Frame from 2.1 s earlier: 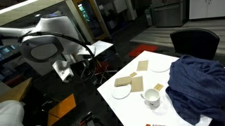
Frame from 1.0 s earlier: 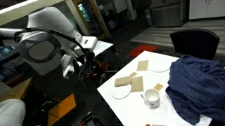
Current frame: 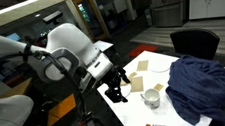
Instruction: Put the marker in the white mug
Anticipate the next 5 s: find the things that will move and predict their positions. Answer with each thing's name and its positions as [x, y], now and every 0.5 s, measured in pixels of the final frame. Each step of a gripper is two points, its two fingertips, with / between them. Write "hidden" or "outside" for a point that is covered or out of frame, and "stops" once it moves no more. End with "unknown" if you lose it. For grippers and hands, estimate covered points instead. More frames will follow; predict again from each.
orange and white marker: [157, 125] [157, 125] [157, 125] [157, 125] [157, 125] hidden hidden hidden hidden [156, 97] [139, 73]
gripper: [127, 100]/[128, 83] [133, 114]/[137, 96] [141, 125]/[144, 107] outside/[148, 111] outside/[152, 115] outside/[157, 117] outside/[158, 119] outside outside [159, 102]/[158, 99] [142, 73]/[141, 71]

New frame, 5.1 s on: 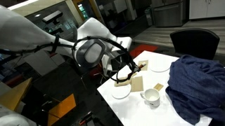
orange and white marker: [137, 69] [139, 68] [144, 65] [152, 60] [148, 62] [144, 64] [143, 71] [145, 83] [149, 88] [152, 88] [153, 92]
gripper: [140, 70]/[138, 68] [132, 66]/[131, 64] [147, 66]/[145, 65] [158, 53]/[156, 52] [149, 52]/[149, 51] [145, 63]/[145, 61] [144, 70]/[145, 69] [146, 85]/[147, 83] [150, 89]/[151, 87] [153, 87]/[153, 85] [153, 91]/[153, 87]

